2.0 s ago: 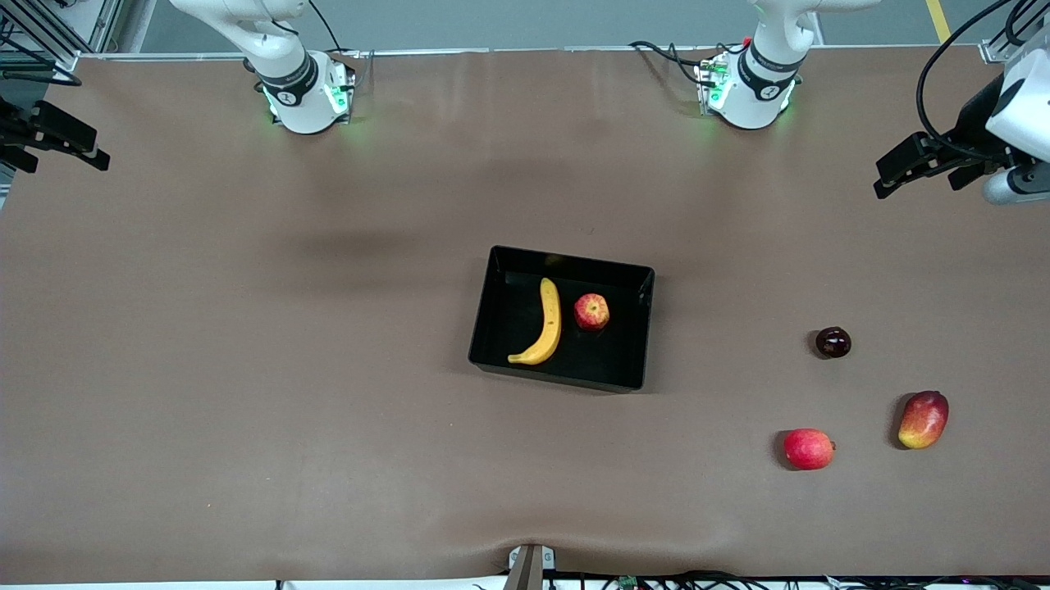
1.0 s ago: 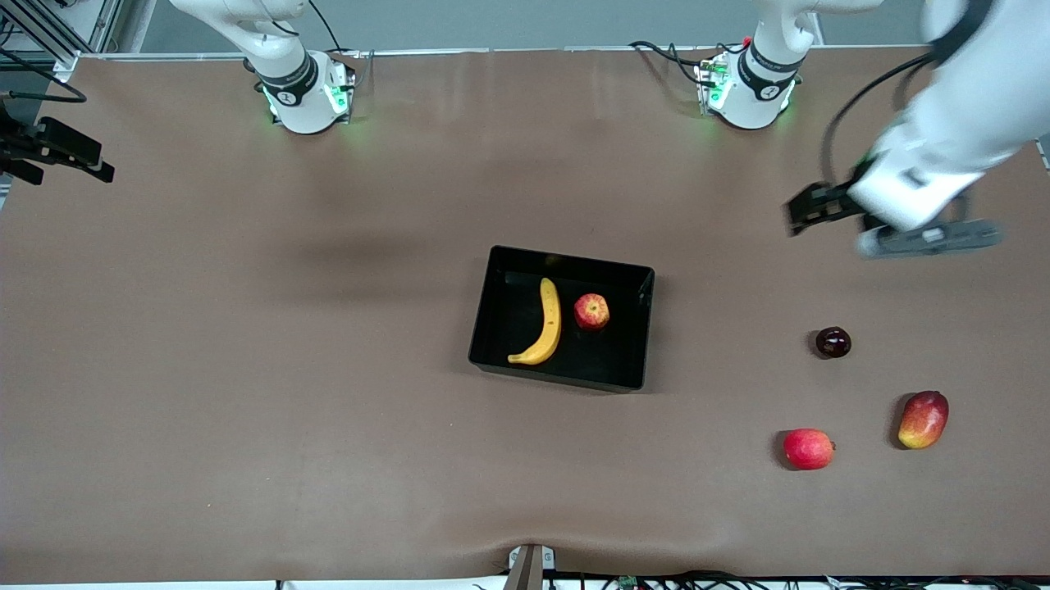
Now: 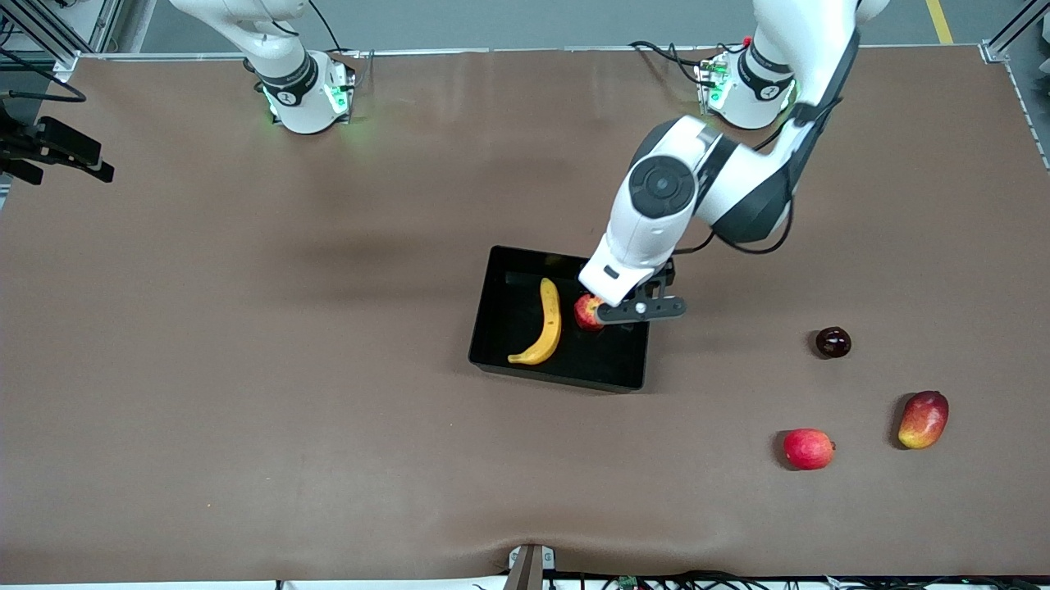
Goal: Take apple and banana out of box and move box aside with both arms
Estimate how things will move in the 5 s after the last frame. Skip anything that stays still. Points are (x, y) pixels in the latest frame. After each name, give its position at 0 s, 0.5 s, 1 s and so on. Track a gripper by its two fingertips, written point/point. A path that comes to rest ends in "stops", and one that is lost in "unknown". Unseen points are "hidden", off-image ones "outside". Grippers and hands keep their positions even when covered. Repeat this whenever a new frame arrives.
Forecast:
red-yellow apple: (591, 311) hidden hidden hidden (687, 333) (805, 359) (865, 395) (872, 409) (856, 413) stops
robot's left gripper: (592, 293)/(643, 289) (571, 312)/(616, 309) (573, 316)/(610, 313) (579, 316)/(610, 314) (665, 325)/(703, 323) (805, 361)/(842, 363) (852, 395)/(888, 405) (854, 407)/(888, 418) (841, 408)/(881, 422) (865, 419)/(919, 434) (775, 396)/(831, 403)

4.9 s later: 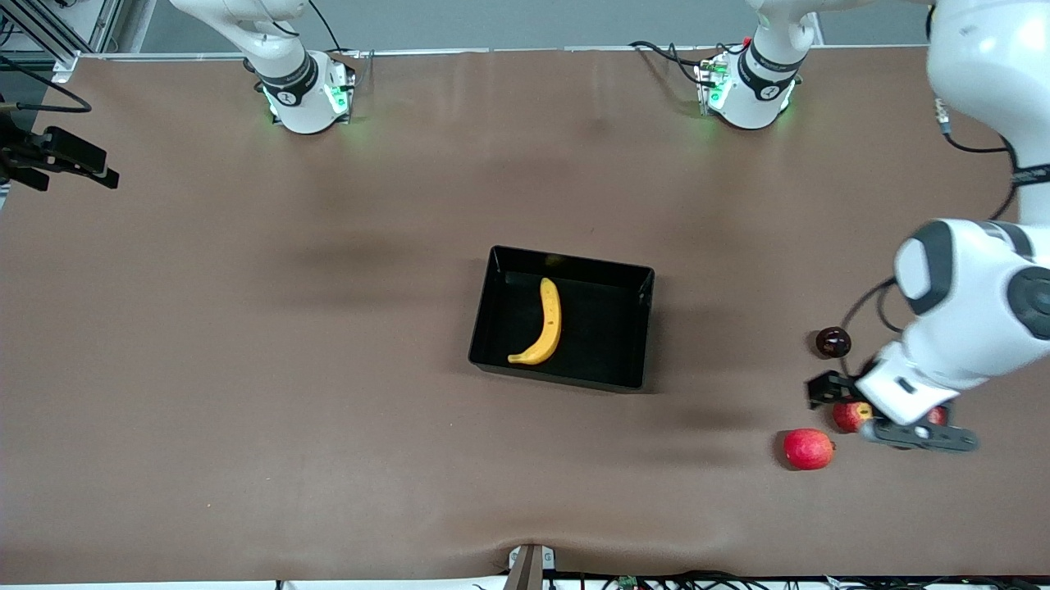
yellow banana: (545, 326) (545, 326) (545, 326) (543, 326) (531, 325) (529, 327) (603, 350) (668, 368) (725, 381) (782, 394) (786, 392)
red pomegranate: (807, 449) (807, 449) (807, 449) (807, 449) (807, 449) (807, 449) (807, 449) (812, 451) (822, 454) stops
robot's left gripper: (812, 404)/(868, 412) (629, 355)/(682, 363) (529, 336)/(575, 344) (514, 322)/(556, 331) (519, 323)/(549, 331) (519, 330)/(535, 335) (569, 337)/(588, 341) (719, 383)/(740, 387) (796, 405)/(815, 409) (784, 402)/(802, 406) (785, 396)/(802, 401)
robot's right gripper: (49, 184)/(114, 182) (50, 184)/(114, 182) (50, 184)/(114, 182) (50, 184)/(114, 182) (67, 180)/(129, 176) (82, 195)/(140, 191) (156, 243)/(208, 239) (275, 281)/(327, 279) (419, 298)/(466, 300) (476, 302)/(511, 304) (485, 311)/(487, 312)

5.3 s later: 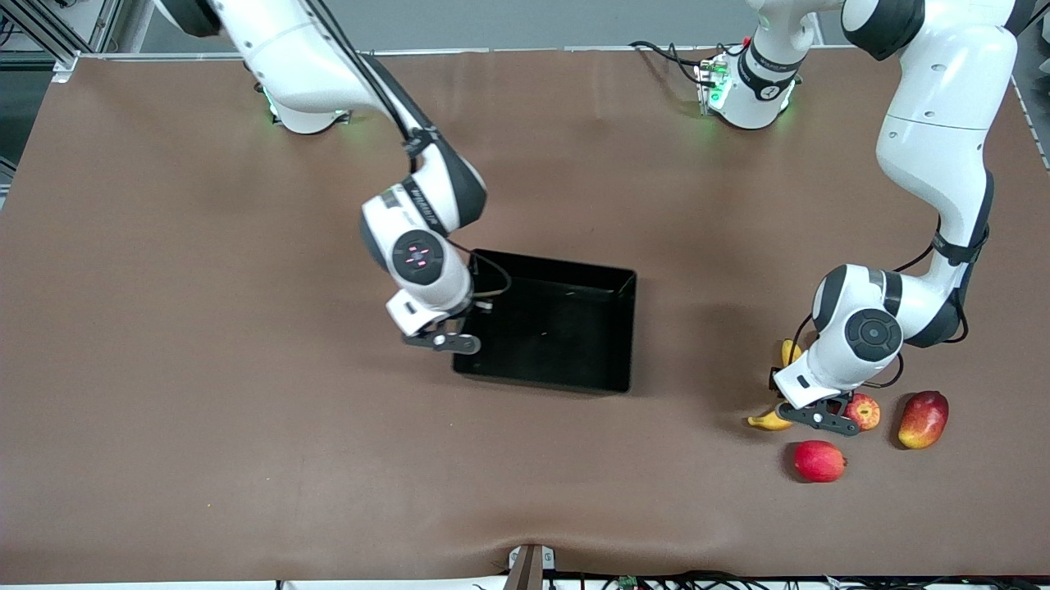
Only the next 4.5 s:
black box: (546, 321) (435, 342) (308, 338) (231, 318) (220, 308) stops
robot's left gripper: (782, 394)/(809, 401) (799, 401)/(852, 413) (839, 374)/(903, 383) (863, 313)/(933, 319) (883, 236)/(959, 240) (883, 187)/(958, 191) (882, 190)/(957, 192) (882, 191)/(956, 193) (882, 197)/(956, 199) (876, 198)/(948, 198)
robot's right gripper: (465, 314)/(467, 314) (346, 326)/(348, 327) (230, 322)/(232, 322) (154, 315)/(156, 315) (148, 305)/(150, 305) (151, 301)/(156, 301) (106, 310)/(141, 307) (31, 335)/(87, 324) (28, 259)/(93, 259) (29, 172)/(99, 172)

